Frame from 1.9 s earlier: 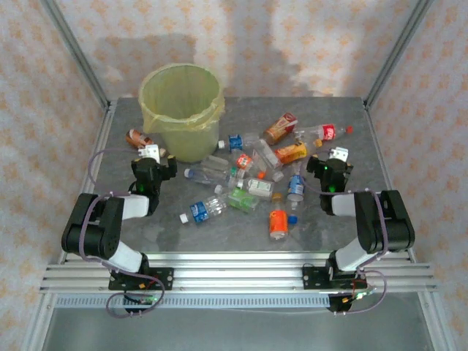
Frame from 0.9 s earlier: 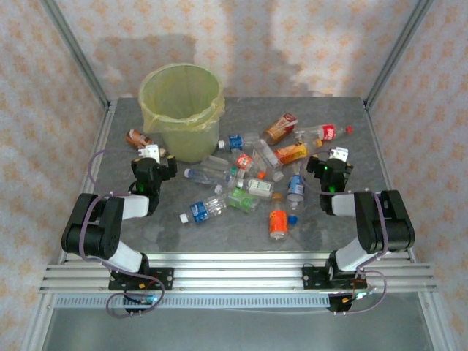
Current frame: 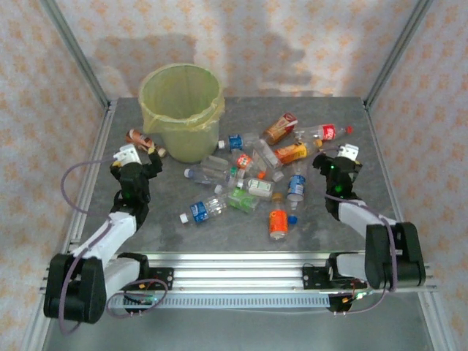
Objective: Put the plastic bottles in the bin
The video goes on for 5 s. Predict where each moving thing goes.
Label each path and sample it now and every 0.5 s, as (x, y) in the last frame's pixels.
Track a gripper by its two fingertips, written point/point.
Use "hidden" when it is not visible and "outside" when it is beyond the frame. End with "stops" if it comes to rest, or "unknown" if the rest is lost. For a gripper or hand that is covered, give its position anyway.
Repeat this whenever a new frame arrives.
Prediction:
small brown coffee bottle: (144, 143) (144, 143) (144, 143) (144, 143) (144, 145) (139, 148) (142, 137) (151, 116) (161, 96) (169, 96) (176, 102)
robot's left gripper: (122, 160)/(149, 151) (98, 145)/(123, 126) (119, 155)/(137, 138) (126, 150)/(143, 134) (132, 151)/(145, 140) (129, 155)/(139, 147) (106, 145)/(117, 136) (95, 122)/(109, 112) (132, 78)/(148, 71) (163, 78)/(177, 76) (165, 88)/(180, 87)
robot's right gripper: (325, 152)/(350, 160) (331, 157)/(356, 168) (332, 162)/(357, 174) (332, 162)/(357, 174) (332, 162)/(357, 174) (333, 164)/(357, 176) (333, 167)/(358, 179) (334, 168)/(358, 181) (334, 165)/(359, 179) (334, 168)/(358, 183) (335, 168)/(358, 182)

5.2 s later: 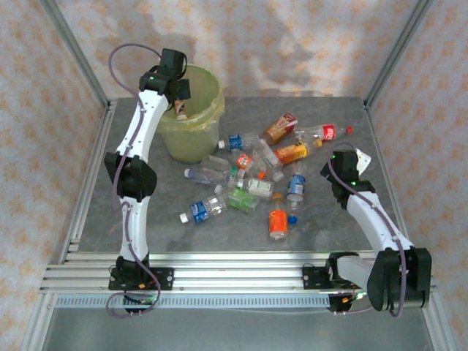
small brown coffee bottle: (179, 105) (182, 107) hidden (181, 121) stops
clear bottle with blue label and white cap: (205, 210) (205, 210) (205, 210) (205, 210) (205, 210) (205, 210) (205, 210) (205, 210) (207, 211) (209, 204) (221, 169)
robot's left gripper: (166, 91)/(181, 90) (171, 107)/(188, 106) (167, 107)/(192, 105) (146, 76)/(176, 71) (156, 137)/(186, 138) (190, 187)/(214, 200) (196, 197)/(217, 213) (201, 197)/(220, 213) (202, 201)/(215, 212) (204, 196)/(216, 205) (221, 153)/(237, 161)

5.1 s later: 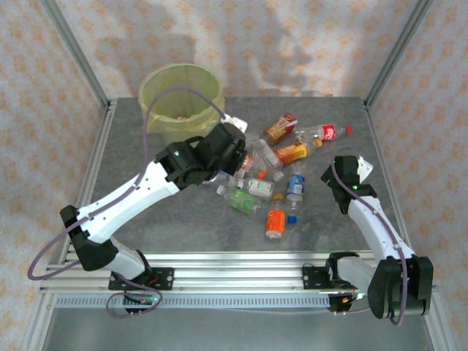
clear bottle with blue label and white cap: (224, 162) (203, 98) (190, 98) hidden hidden hidden hidden hidden hidden hidden hidden
robot's left gripper: (222, 143)/(238, 151) (194, 79)/(213, 82) (173, 77)/(189, 77) (180, 100)/(195, 100) (180, 111)/(200, 111) (177, 111)/(202, 111) (167, 88)/(196, 87) (174, 115)/(204, 116) (178, 167)/(203, 162) (180, 173)/(203, 165) (182, 173)/(205, 164)
robot's right gripper: (335, 175)/(357, 191) (335, 175)/(358, 191) (336, 176)/(359, 193) (336, 177)/(359, 194) (336, 177)/(359, 194) (336, 177)/(359, 194) (335, 178)/(358, 194) (332, 178)/(355, 194) (312, 177)/(336, 191) (293, 188)/(314, 196) (288, 186)/(307, 193)

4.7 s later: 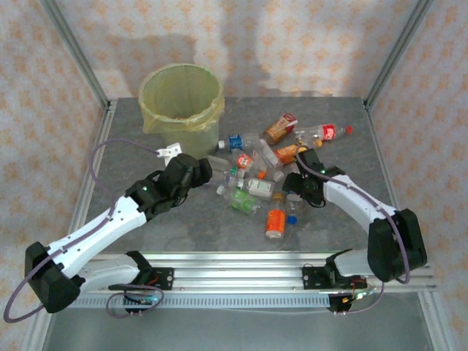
clear bottle with blue label and blue cap: (295, 190) (295, 190) (295, 190) (292, 176) (289, 163) (280, 156) (270, 155) (265, 156) (264, 156) (263, 155) (241, 132)
robot's left gripper: (181, 172)/(204, 164) (182, 173)/(206, 164) (182, 174)/(208, 165) (189, 165)/(215, 157) (215, 148)/(240, 141) (255, 135)/(279, 133) (258, 136)/(280, 136) (256, 137)/(277, 136) (263, 137)/(276, 135) (261, 136)/(272, 134) (235, 112)/(246, 110)
robot's right gripper: (290, 187)/(310, 195) (289, 188)/(307, 194) (293, 191)/(304, 195) (299, 175)/(309, 179) (283, 158)/(292, 160) (266, 155)/(273, 155) (258, 155)/(264, 155) (254, 156)/(259, 155) (253, 154)/(258, 154) (250, 155)/(258, 154) (253, 152)/(269, 151)

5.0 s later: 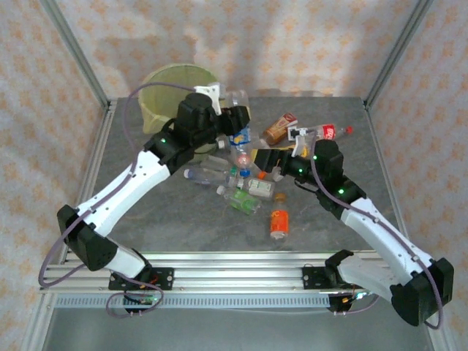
clear bottle with blue label and blue cap: (241, 132) (195, 68) (183, 74) (183, 89) (183, 103) (191, 112) stops
orange-label bottle with orange cap: (279, 217) (279, 217) (279, 217) (279, 217) (279, 217) (279, 217) (279, 217) (279, 217) (279, 217) (281, 216) (283, 199)
robot's left gripper: (235, 112)/(246, 111) (179, 39)/(192, 37) (174, 48)/(186, 47) (179, 73)/(190, 74) (180, 92)/(193, 95) (169, 91)/(190, 95) (162, 78)/(188, 81) (151, 86)/(182, 81) (144, 121)/(170, 109) (144, 131)/(168, 116) (148, 130)/(171, 116)
robot's right gripper: (253, 152)/(269, 151) (271, 151)/(294, 156) (284, 166)/(310, 174) (289, 175)/(315, 184) (290, 179)/(316, 189) (290, 181)/(316, 190) (287, 186)/(311, 195) (282, 208)/(301, 215) (272, 214)/(291, 220) (275, 222)/(290, 226) (279, 209)/(293, 212)

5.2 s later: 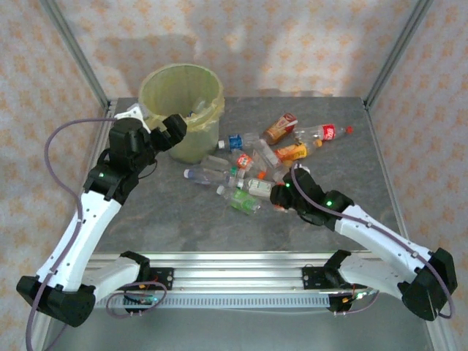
orange-label bottle with orange cap: (283, 188) (265, 174) (246, 161) (245, 161) (244, 160) (239, 149) (228, 123) hidden hidden hidden (181, 117)
robot's left gripper: (157, 133)/(180, 119) (197, 136)/(220, 130) (222, 137)/(243, 136) (233, 136)/(251, 135) (239, 137)/(251, 136) (241, 133)/(248, 134) (220, 96)/(228, 97) (151, 56)/(162, 55) (156, 60)/(166, 60) (155, 72)/(166, 72) (149, 77)/(172, 75)
robot's right gripper: (276, 193)/(290, 195) (249, 171)/(262, 169) (237, 167)/(248, 164) (234, 168)/(245, 165) (232, 167)/(243, 163) (230, 165)/(244, 161) (233, 162)/(253, 156) (242, 160)/(264, 157) (244, 161)/(267, 159) stops

